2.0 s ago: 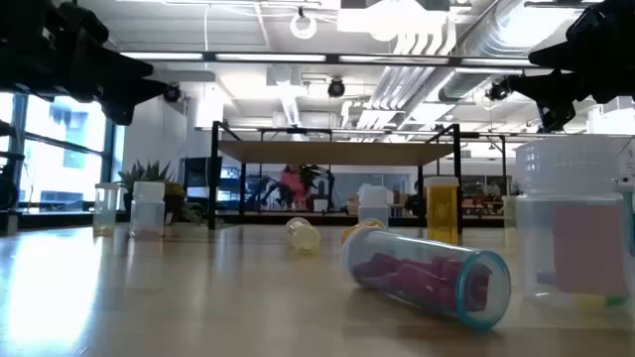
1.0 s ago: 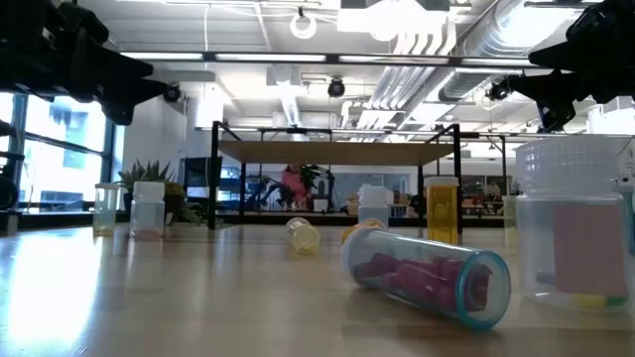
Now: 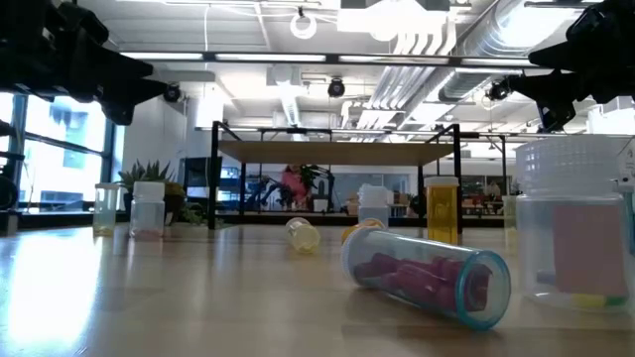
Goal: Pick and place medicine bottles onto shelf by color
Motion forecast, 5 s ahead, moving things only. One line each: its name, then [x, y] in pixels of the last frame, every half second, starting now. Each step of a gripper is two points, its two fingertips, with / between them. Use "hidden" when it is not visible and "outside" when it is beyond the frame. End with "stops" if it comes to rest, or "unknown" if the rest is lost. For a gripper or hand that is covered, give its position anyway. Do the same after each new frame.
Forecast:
robot's left gripper: [166, 88]/[154, 72] [166, 88]/[154, 72] [166, 87]/[154, 72] [167, 91]/[154, 74] [173, 107]/[161, 88] [181, 96]/[173, 78] [173, 137]/[161, 122] [163, 165]/[147, 154] [160, 183]/[147, 177] [161, 192]/[150, 190] [161, 195]/[153, 193]

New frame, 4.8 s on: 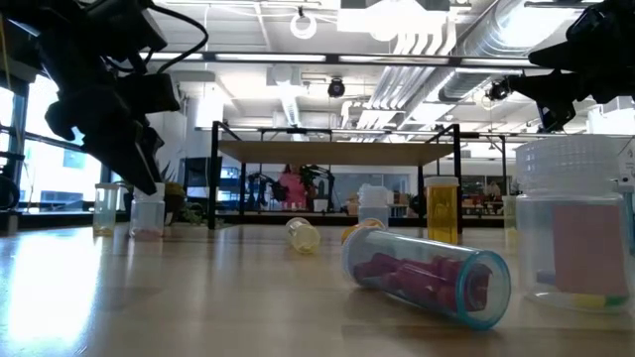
clear square bottle with white cap: [148, 210] [150, 210] [188, 174] [226, 138] [264, 102] [262, 125] [260, 136] stops
robot's left gripper: [162, 195]/[153, 193] [163, 192]/[157, 191] [236, 96]/[236, 91] [252, 60]/[259, 58] [264, 97]/[271, 95] [259, 124]/[267, 122] [260, 134]/[268, 132] [257, 136]/[267, 134] [262, 119]/[273, 115] [261, 74]/[270, 69] [271, 80]/[276, 71]

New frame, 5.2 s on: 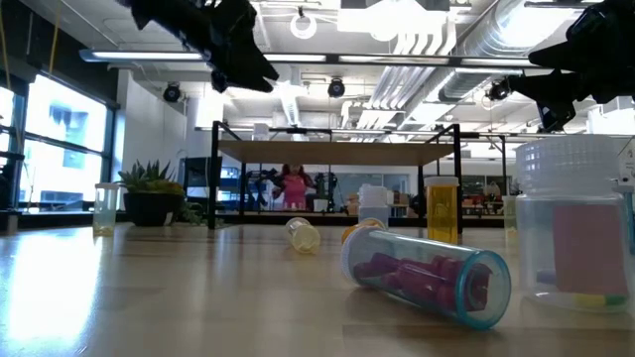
robot's left gripper: [273, 91]/[277, 80] [268, 91]/[263, 71] [265, 88]/[262, 71] [276, 115]/[275, 99] [275, 112]/[273, 96] [275, 111]/[276, 97] [276, 110]/[275, 93] stops
robot's right gripper: [528, 62]/[509, 85] [528, 62]/[509, 84] [526, 60]/[508, 85] [522, 44]/[505, 71] [509, 38]/[494, 65] [484, 42]/[471, 63] [462, 101]/[448, 115] [437, 143]/[418, 153] [439, 174]/[421, 181] [443, 187]/[424, 192] [438, 195]/[422, 200]

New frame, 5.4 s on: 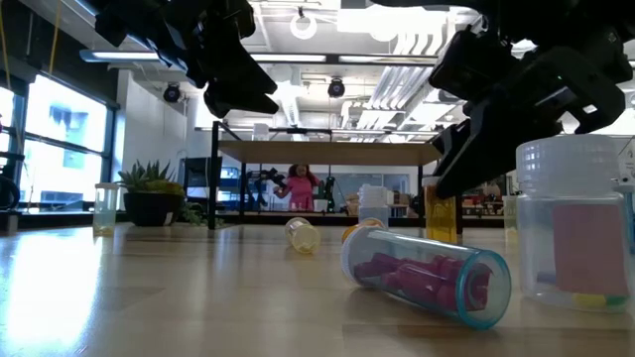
orange pill bottle with white cap: [440, 212] [406, 121] [401, 81] [408, 88] [401, 116] [396, 137] [397, 139] stops
robot's left gripper: [276, 109]/[275, 92] [280, 117]/[279, 106] [269, 135]/[271, 128] [266, 139]/[267, 131] [263, 142]/[264, 134] [263, 142]/[264, 134] [263, 142]/[264, 134] [262, 143]/[263, 135] [234, 133]/[234, 123] [153, 145]/[151, 134] [113, 159]/[120, 155]
robot's right gripper: [435, 196]/[426, 200] [400, 92]/[397, 100] [397, 55]/[400, 61] [405, 73]/[411, 76] [391, 114]/[397, 116] [387, 131]/[393, 132] [390, 133]/[397, 134] [389, 128]/[399, 129] [397, 93]/[407, 96] [397, 85]/[406, 89] [397, 85]/[405, 89]

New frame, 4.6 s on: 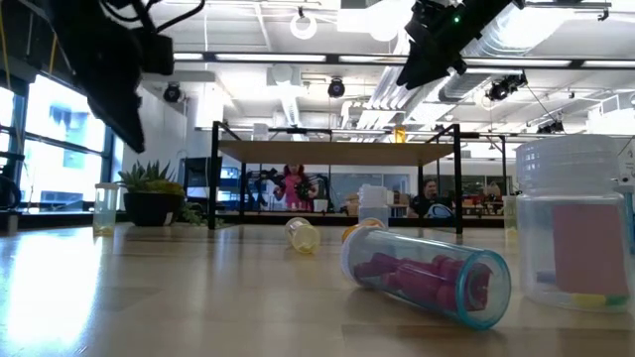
pale yellow translucent vial: [105, 209] [105, 209] [105, 209] [105, 209] [106, 209] [166, 158] [214, 128] [255, 112] [296, 96] [299, 122] [300, 133]
robot's left gripper: [139, 151]/[139, 144] [112, 159]/[120, 156] [105, 175]/[116, 175] [102, 188]/[113, 193] [105, 190]/[109, 193] [147, 159]/[150, 159] [236, 71]/[241, 67] [265, 60]/[270, 57] [292, 93]/[297, 91] [295, 119]/[300, 118] [296, 126]/[301, 126]

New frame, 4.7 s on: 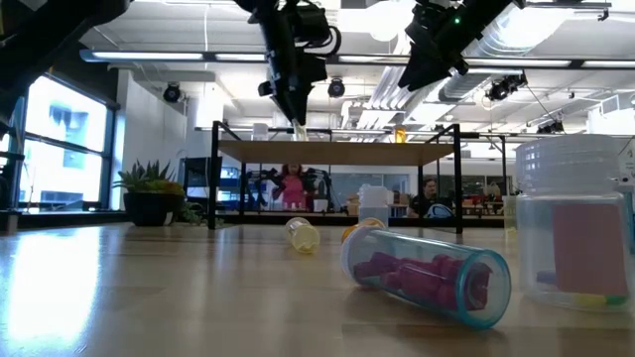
robot's left gripper: [295, 124]/[300, 124] [296, 126]/[301, 126] [297, 126]/[302, 126] [296, 126]/[303, 126] [296, 126]/[303, 126] [301, 124]/[307, 124] [300, 124]/[306, 124] [305, 110]/[311, 110] [296, 93]/[300, 92] [294, 95]/[297, 92] [303, 122]/[306, 122]

